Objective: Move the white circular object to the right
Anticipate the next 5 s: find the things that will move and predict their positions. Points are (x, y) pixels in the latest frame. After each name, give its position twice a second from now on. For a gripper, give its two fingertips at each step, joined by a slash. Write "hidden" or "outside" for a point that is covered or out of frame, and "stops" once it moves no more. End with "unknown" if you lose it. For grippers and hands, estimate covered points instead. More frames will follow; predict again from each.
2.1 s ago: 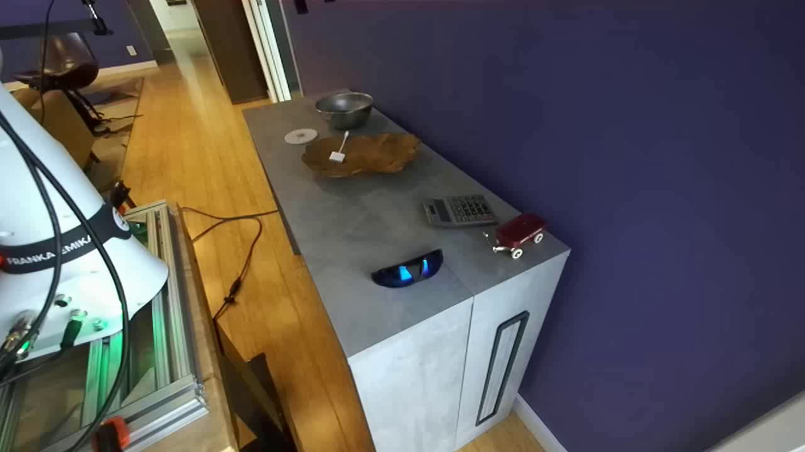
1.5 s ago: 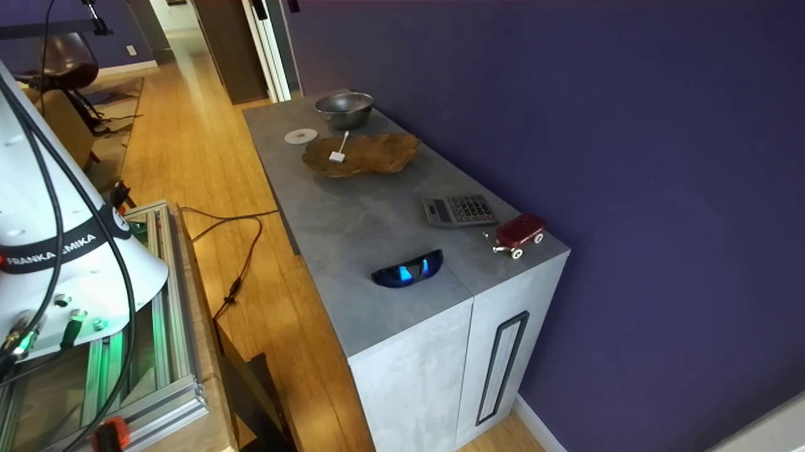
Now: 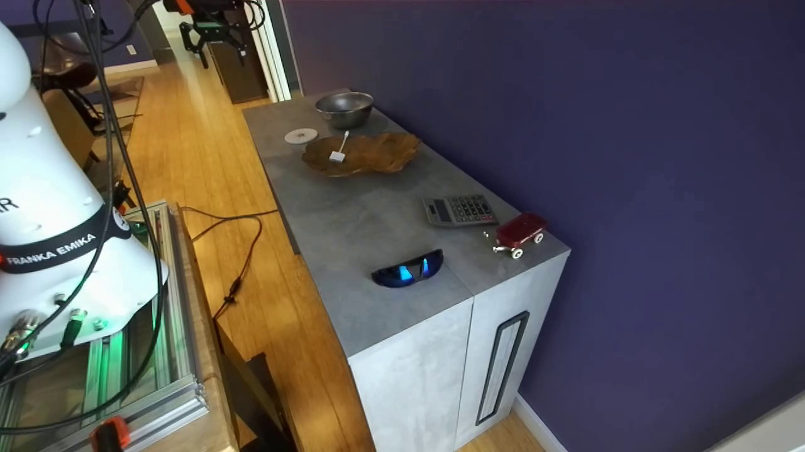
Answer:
gripper: (243, 65)/(209, 67) (248, 106)/(218, 108) (251, 107)/(221, 108) (282, 109)/(256, 112) (294, 116)/(269, 119) (313, 129)/(288, 130) (312, 125)/(287, 126) (309, 128)/(284, 131) (308, 125)/(283, 126) (307, 123)/(282, 124) (310, 129)/(286, 130)

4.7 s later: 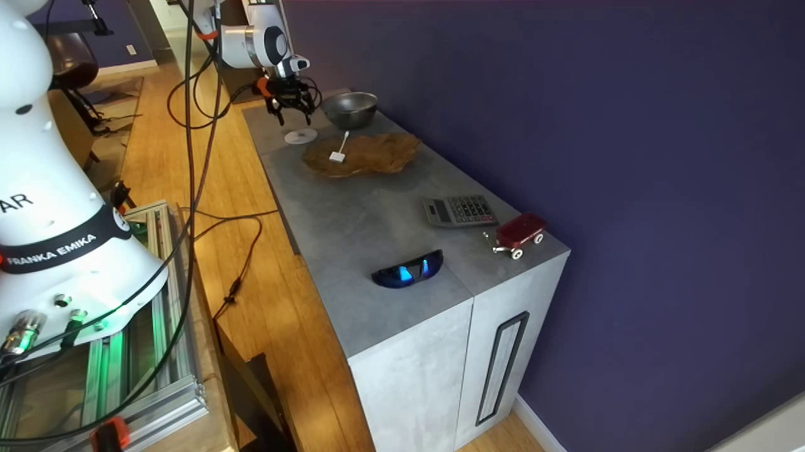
white disc: (301, 136) (301, 136) (301, 137) (301, 139) (303, 141) (305, 143) (308, 148) (309, 154) (308, 160) stops
gripper: (309, 124)/(284, 124) (311, 129)/(287, 130) (317, 133)/(292, 134) (317, 135)/(291, 137) (318, 136)/(292, 139) (321, 137)/(295, 141) (325, 142)/(298, 145) (325, 150)/(297, 153) (323, 160)/(294, 163) (322, 160)/(293, 163) (320, 145)/(291, 147)

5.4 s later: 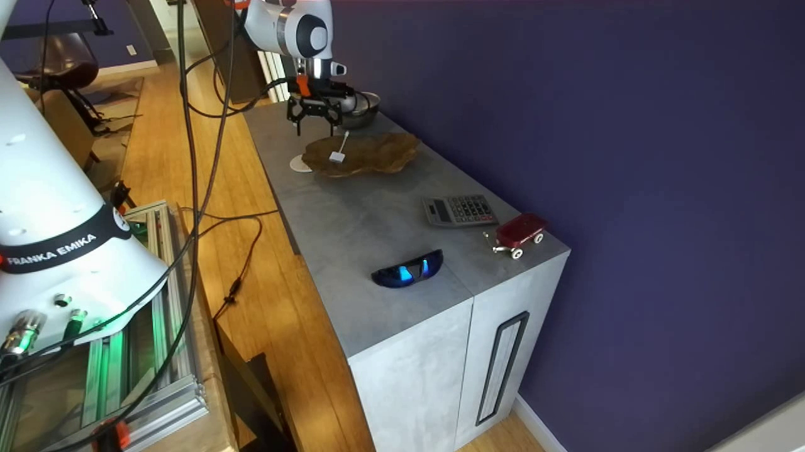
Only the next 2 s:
wavy wooden dish: (361, 154) (363, 156) (364, 156) (376, 161) (384, 166)
white cable adapter: (340, 151) (344, 154) (345, 154) (361, 160) (374, 166)
gripper: (331, 138)/(301, 136) (340, 137)/(310, 139) (345, 143)/(316, 150) (365, 155)/(336, 161) (373, 159)/(343, 164)

